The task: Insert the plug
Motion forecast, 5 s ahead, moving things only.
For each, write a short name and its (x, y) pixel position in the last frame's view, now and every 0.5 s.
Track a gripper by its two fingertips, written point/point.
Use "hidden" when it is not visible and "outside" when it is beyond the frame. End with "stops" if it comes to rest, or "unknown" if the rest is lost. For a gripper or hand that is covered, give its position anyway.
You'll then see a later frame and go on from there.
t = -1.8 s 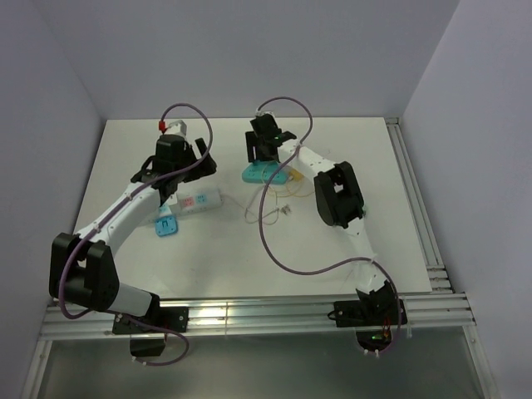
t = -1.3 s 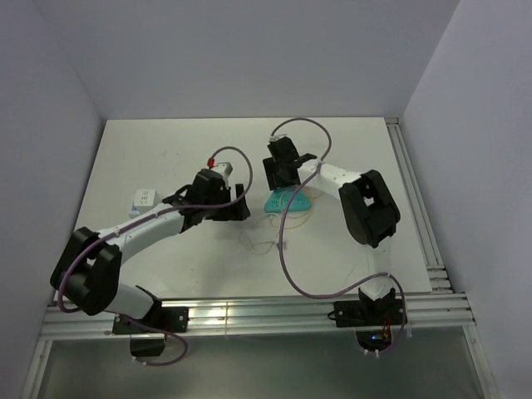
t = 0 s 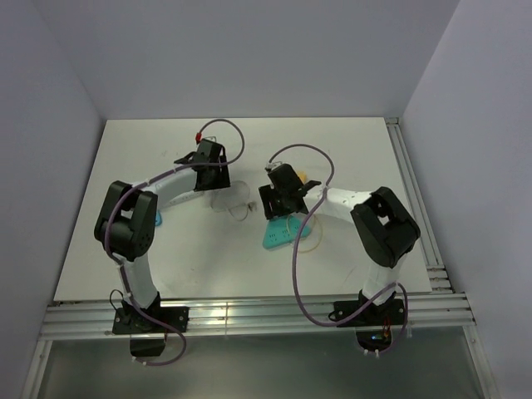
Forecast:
yellow plug with cable: (300, 177) hidden hidden (300, 179) hidden hidden (312, 212) (310, 229) (305, 234) (301, 231) hidden
robot's left gripper: (206, 187)/(225, 185) (204, 177)/(228, 173) (203, 179)/(228, 175) (204, 182)/(229, 179) (204, 183)/(229, 179) (210, 188)/(234, 186) (227, 199)/(247, 200) (237, 207)/(255, 210) (246, 215)/(263, 221) (246, 220)/(264, 226) (253, 215)/(269, 221)
robot's right gripper: (266, 214)/(282, 210) (273, 186)/(294, 184) (287, 182)/(307, 183) (289, 176)/(307, 178) (293, 179)/(305, 180) (306, 183)/(319, 184) (304, 211)/(318, 210) (300, 236)/(313, 234) (295, 237)/(308, 234) (293, 234)/(306, 229) (282, 231)/(293, 227)

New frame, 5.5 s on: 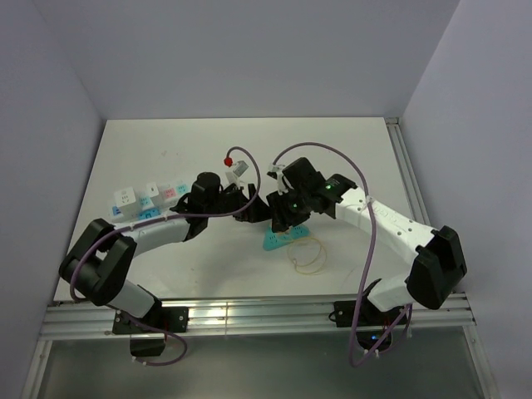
robot's left gripper: (264, 212)/(277, 214) (267, 214)/(278, 216) (265, 216)/(277, 217) (248, 207)/(260, 208) (260, 221)/(271, 213) (268, 221)/(275, 209) (275, 216)/(277, 211) stops
robot's right gripper: (273, 230)/(284, 224) (275, 228)/(286, 222) (275, 229)/(286, 223) (274, 228)/(285, 223) (270, 224)/(281, 218) (269, 225)/(279, 217) (269, 223)/(280, 215) (270, 225)/(281, 217) (269, 226)/(281, 218) (271, 226)/(287, 217) (277, 222)/(297, 213)

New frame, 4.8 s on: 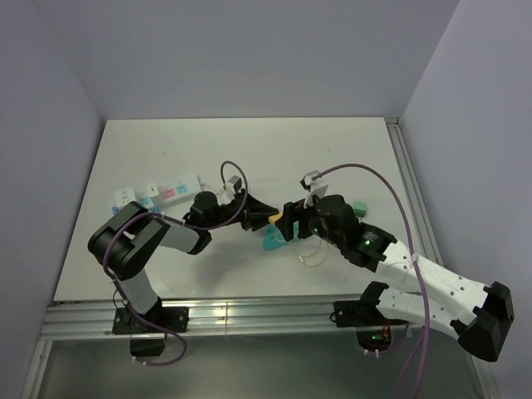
yellow plug with cable: (276, 219) (278, 220) (278, 222) (279, 223) (279, 223) (279, 223) (285, 227) (292, 240) hidden (304, 229) (303, 226)
robot's left gripper: (278, 217)/(279, 211) (278, 218)/(277, 212) (279, 223)/(279, 216) (281, 223)/(280, 216) (281, 223)/(281, 216) (281, 224)/(281, 216) (280, 229)/(281, 210) (270, 218)/(278, 204) (265, 215)/(278, 204) stops
robot's right gripper: (276, 222)/(296, 213) (279, 223)/(298, 215) (276, 227)/(293, 217) (275, 230)/(292, 221) (276, 229)/(290, 222) (277, 228)/(289, 223) (283, 231)/(296, 226) (297, 246)/(310, 242) (300, 229)/(313, 225) (296, 231)/(308, 225) (296, 228)/(309, 223)

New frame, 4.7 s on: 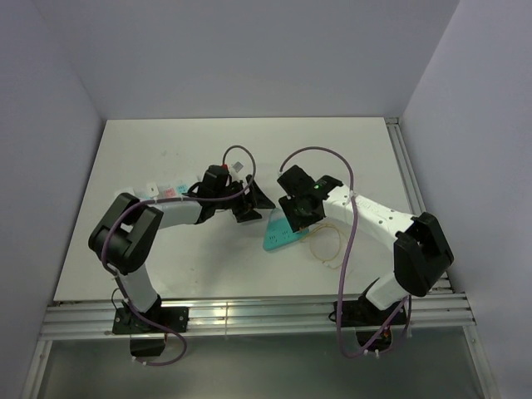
robot's left gripper: (261, 216)/(274, 206) (263, 214)/(278, 204) (266, 212)/(281, 202) stops
robot's right gripper: (296, 229)/(308, 223) (295, 229)/(307, 223) (294, 229)/(307, 224) (291, 227)/(303, 221) (290, 225)/(302, 219) (291, 225)/(303, 219) (290, 226)/(302, 221) (289, 226)/(301, 220) (288, 225)/(303, 218) (282, 214)/(306, 205) (338, 187)/(366, 194)

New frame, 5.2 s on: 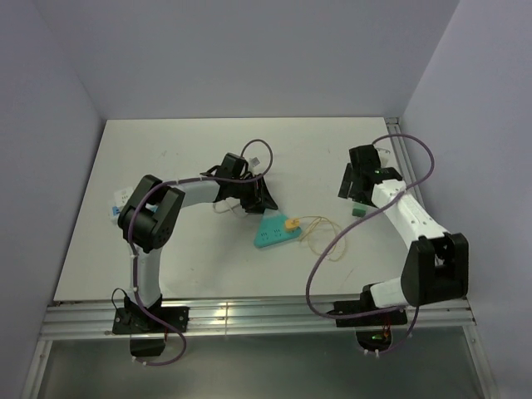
green plug adapter: (359, 209) (359, 209) (359, 209) (358, 209) (357, 209) (354, 205) (348, 188) (322, 182) (278, 180) (248, 189) (244, 188)
robot's left gripper: (268, 212)/(276, 208) (268, 212)/(276, 208) (268, 211)/(275, 208) (268, 211)/(275, 208) (268, 211)/(275, 208) (268, 211)/(276, 208) (262, 213)/(276, 208) (240, 199)/(259, 198) (243, 194)/(261, 202) (241, 190)/(260, 198) (243, 190)/(252, 194)
robot's right gripper: (350, 196)/(375, 204) (350, 199)/(370, 204) (348, 200)/(366, 204) (347, 201)/(365, 205) (351, 204)/(364, 207) (348, 204)/(360, 206) (342, 180)/(354, 183) (315, 170)/(327, 173) (272, 170)/(283, 174) (243, 179)/(255, 183) (239, 180)/(251, 184)

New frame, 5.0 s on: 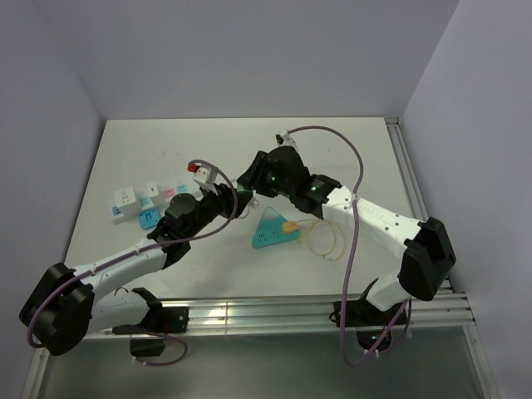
green plug adapter: (244, 188) (255, 194) (260, 203) (264, 211) (266, 216) (271, 221) (273, 222) (274, 222) (277, 220) (285, 216) (281, 228)
robot's left gripper: (243, 190)/(252, 194) (255, 195)/(261, 199) (263, 204)/(267, 211) (265, 212)/(268, 221) (266, 216)/(269, 224) (269, 220)/(271, 228) (270, 222)/(273, 230) (270, 221)/(273, 230) (265, 208)/(275, 237) (243, 192)/(264, 210) (254, 192)/(269, 196)
robot's right gripper: (239, 180)/(251, 184) (251, 187)/(263, 190) (260, 201)/(272, 202) (265, 218)/(277, 219) (267, 222)/(283, 223) (266, 221)/(280, 223) (267, 221)/(278, 222) (268, 222)/(279, 223) (275, 218)/(286, 219) (284, 212)/(296, 213) (276, 228)/(288, 227)

